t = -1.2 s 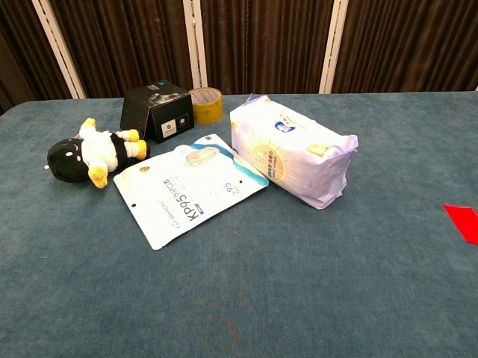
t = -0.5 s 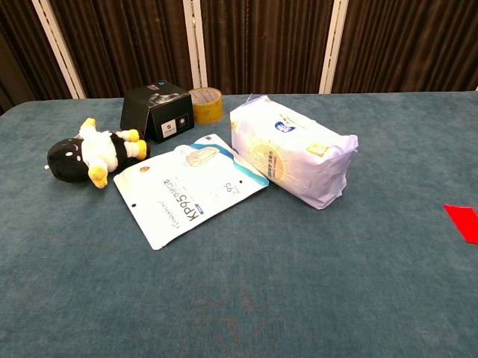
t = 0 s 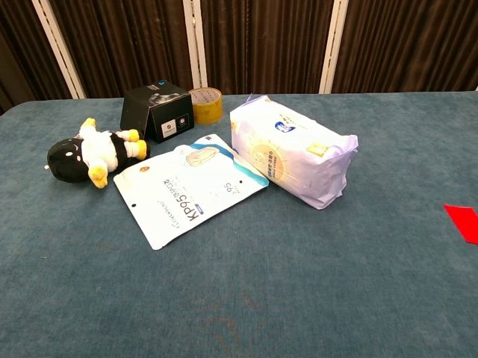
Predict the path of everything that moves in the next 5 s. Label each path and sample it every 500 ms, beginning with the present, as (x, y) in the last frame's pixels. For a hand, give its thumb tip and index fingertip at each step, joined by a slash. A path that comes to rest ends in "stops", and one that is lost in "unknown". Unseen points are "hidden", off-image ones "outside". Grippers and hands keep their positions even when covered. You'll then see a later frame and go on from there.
red tape strip: (467, 224) (467, 224) (467, 224) (467, 224) (467, 224) (467, 223) (465, 221) (464, 219) (463, 219) (462, 216) (460, 213)
right robot hand: outside outside outside (471, 247)/(476, 236) (471, 245)/(476, 230) (471, 242)/(477, 228) (470, 237)/(476, 226) (470, 232)/(473, 222) (468, 229)/(471, 222) (465, 225)/(468, 218) (462, 211)/(469, 209)

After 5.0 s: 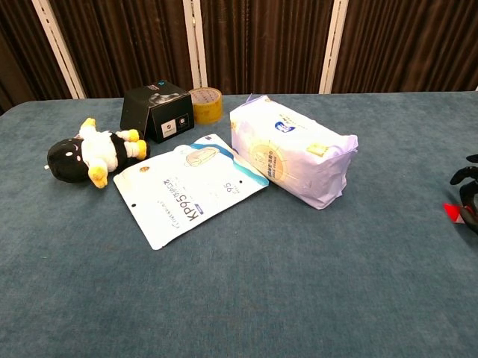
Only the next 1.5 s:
red tape strip: (460, 213) (464, 184) (445, 112) hidden
right robot hand: (462, 211)/(469, 209) (454, 163)/(462, 161) (449, 95)/(457, 92) outside

